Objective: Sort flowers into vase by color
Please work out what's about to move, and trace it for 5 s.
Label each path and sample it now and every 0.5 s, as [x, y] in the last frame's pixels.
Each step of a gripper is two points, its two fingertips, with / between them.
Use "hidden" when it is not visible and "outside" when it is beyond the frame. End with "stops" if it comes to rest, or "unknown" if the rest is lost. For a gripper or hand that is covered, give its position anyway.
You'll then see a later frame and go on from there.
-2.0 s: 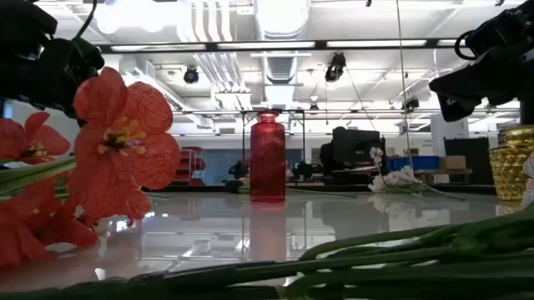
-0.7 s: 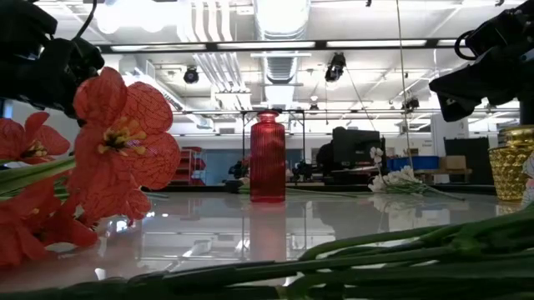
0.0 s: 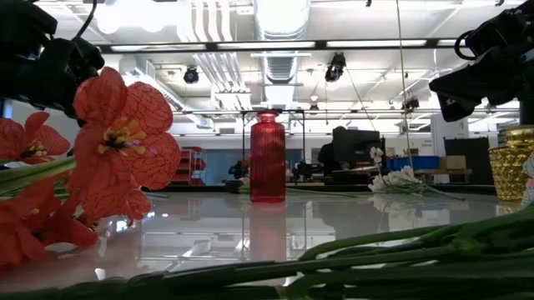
pink tulip: hidden hidden hidden hidden hidden hidden hidden hidden hidden [464, 102] [290, 21]
robot's right gripper: [432, 90]/[432, 91] [411, 66]/[411, 66] [409, 49]/[409, 48] [413, 39]/[413, 39] [412, 48]/[412, 49] [407, 52]/[407, 52] [492, 57]/[492, 58] outside outside [411, 91]/[412, 91] outside

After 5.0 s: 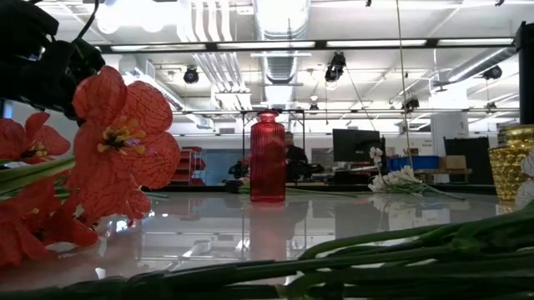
pink tulip: [290, 21] [268, 46] [266, 56] [263, 64] [261, 71] stops
pink tulip: [294, 189] [294, 189] [294, 189] [294, 189] [294, 189] [294, 189] [294, 189] [294, 189] [294, 189] [303, 183] [315, 183]
robot's left gripper: [142, 115]/[141, 112] [142, 117]/[141, 113] [148, 97]/[148, 89] [151, 54]/[149, 45] [161, 29]/[162, 23] [163, 25]/[165, 21] [159, 20]/[161, 16] [165, 22]/[168, 16] [180, 8]/[182, 1] stops
robot's right gripper: outside outside outside [258, 2]/[258, 2] [252, 14]/[260, 25] [291, 14]/[301, 31] [331, 93]/[340, 97] [336, 169]/[345, 171] [338, 195]/[341, 195] [352, 165]/[352, 165] [386, 159]/[387, 160]

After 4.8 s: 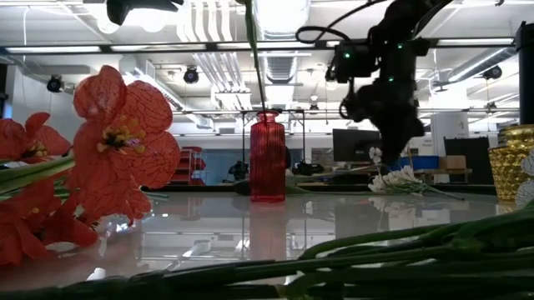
pink tulip: [309, 180] [325, 188] [325, 190] [321, 189] [318, 150] [314, 92] [315, 25] [302, 18] [282, 33] [270, 41] [269, 43]
robot's left gripper: [179, 9]/[182, 3] [179, 9]/[182, 3] [179, 8]/[182, 2] [179, 7]/[182, 1] [179, 7]/[182, 1] [179, 7]/[182, 1] outside outside outside stops
robot's right gripper: [388, 159]/[388, 159] [325, 154]/[330, 159] [302, 186]/[307, 187] [295, 175]/[300, 175] [295, 194]/[298, 194] [289, 135]/[289, 135] [294, 4]/[294, 4] outside [275, 2]/[275, 2] [273, 7]/[273, 7] [267, 14]/[267, 14]

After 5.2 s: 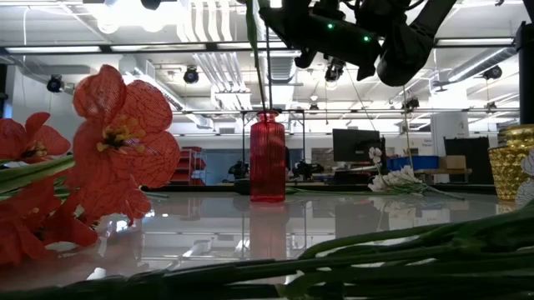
pink tulip: [268, 46] [261, 54] [250, 78] stops
bunch of red flowers: [83, 171] [83, 171] [83, 171] [83, 171] [83, 171] [83, 171] [83, 171] [87, 172] [104, 154] [77, 183] [77, 183]
white flower bunch with green stems: [367, 262] [367, 262] [367, 262] [367, 262] [367, 262] [367, 262] [367, 262] [374, 262] [378, 262] stops
robot's left gripper: outside outside outside [168, 23]/[168, 16] [96, 53]/[92, 41] outside outside outside outside outside outside
robot's right gripper: [266, 14]/[266, 14] [257, 31]/[257, 31] [251, 26]/[254, 38] [293, 16]/[293, 30] [309, 2]/[307, 23] [333, 9]/[327, 31] outside/[382, 14] outside outside outside outside

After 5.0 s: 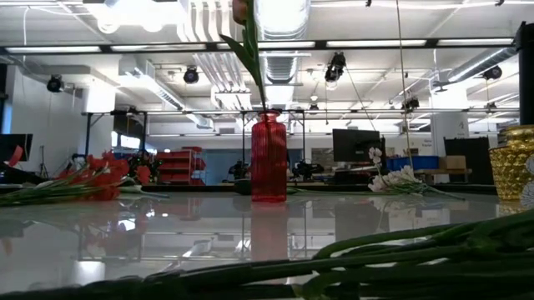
bunch of red flowers: hidden hidden hidden hidden [431, 22] [448, 30] [458, 37] [461, 37] [458, 45] [458, 53] [460, 64]
robot's right gripper: outside outside outside outside outside [422, 19]/[422, 19] [436, 31]/[436, 31] [442, 36]/[442, 36] [436, 45]/[437, 45] [440, 49]/[444, 52] [448, 54]/[456, 61]

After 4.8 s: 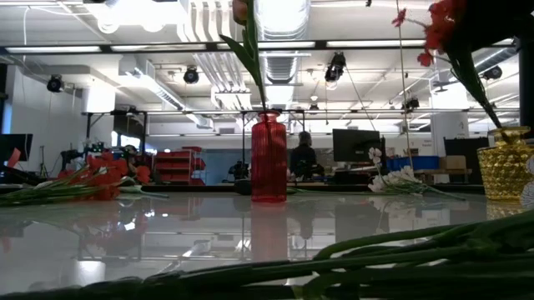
bunch of red flowers: [461, 62] [459, 68] [458, 72] stops
robot's left gripper: outside [124, 4]/outside [122, 22]/[122, 3] [123, 20]/[123, 0] [131, 24]/[130, 4] [129, 37]/[127, 16] [117, 34]/outside [186, 5]/outside [182, 107]/[141, 41] [196, 88]/[163, 7] [201, 79]/outside
robot's right gripper: [443, 51]/[450, 57] [470, 56]/[475, 65] [506, 35]/[506, 50] [532, 15]/[529, 36] outside outside outside outside outside outside outside

